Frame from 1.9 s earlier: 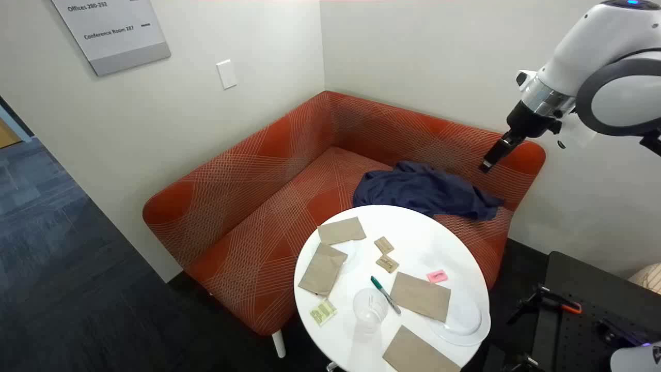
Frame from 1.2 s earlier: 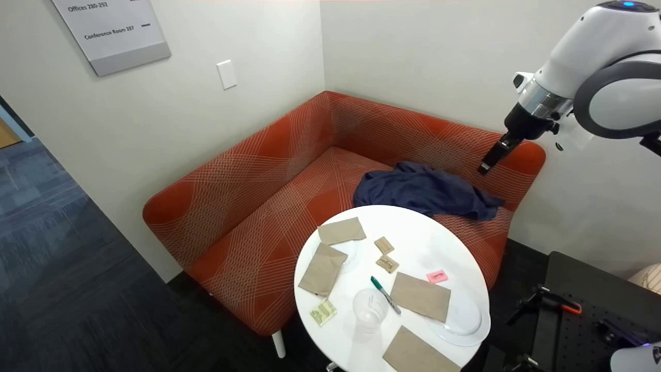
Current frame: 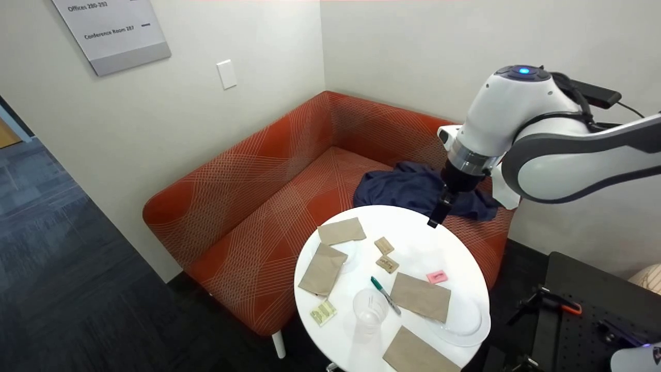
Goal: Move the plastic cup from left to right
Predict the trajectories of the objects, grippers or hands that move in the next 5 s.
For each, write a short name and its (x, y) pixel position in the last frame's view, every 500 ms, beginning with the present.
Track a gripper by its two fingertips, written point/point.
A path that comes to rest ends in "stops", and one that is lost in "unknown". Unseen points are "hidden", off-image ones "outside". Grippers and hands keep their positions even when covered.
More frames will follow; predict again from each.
gripper: (443, 200)/(432, 223) (427, 213)/(418, 238) (416, 228)/(407, 255) (408, 244)/(397, 271) (398, 257)/(386, 284) (390, 266)/(378, 293) (386, 269)/(373, 295) (384, 274)/(372, 300) (385, 276)/(373, 302) (382, 284)/(375, 300) (378, 292)/(378, 294)

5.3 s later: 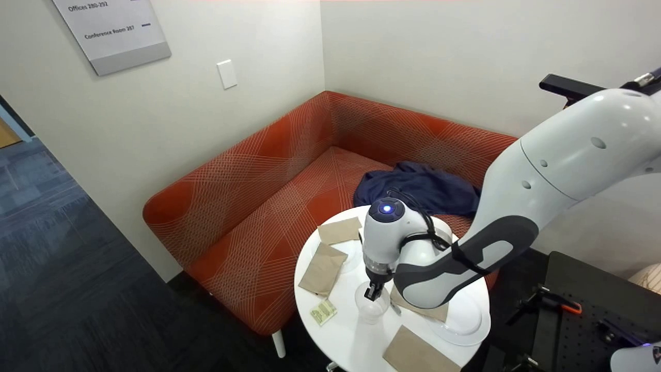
clear plastic cup: (372, 303) (365, 289) (364, 253) (375, 220) (391, 208) (406, 206) (415, 206) (418, 208) (421, 210) (420, 212) (415, 214)
gripper: (377, 292)/(376, 293) (371, 279)/(370, 280) (369, 243)/(369, 244) (380, 211)/(379, 212) (397, 201)/(396, 202) (412, 198)/(412, 198) (419, 198)/(419, 199) (423, 200)/(423, 201) (426, 202)/(426, 203) (425, 205)/(424, 205) (419, 206)/(418, 207)

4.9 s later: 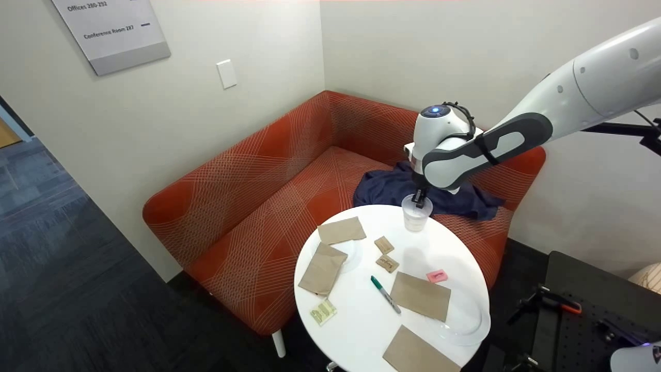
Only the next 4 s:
clear plastic cup: (416, 213) (413, 216) (415, 218) (418, 219) (415, 223) stops
gripper: (420, 205)/(420, 206) (417, 209)/(416, 209) (418, 211)/(418, 212) (422, 212)/(422, 213) (419, 216)/(418, 217) (418, 211)/(414, 220) (421, 193)/(413, 210) (430, 178)/(422, 196) (439, 165)/(431, 184)

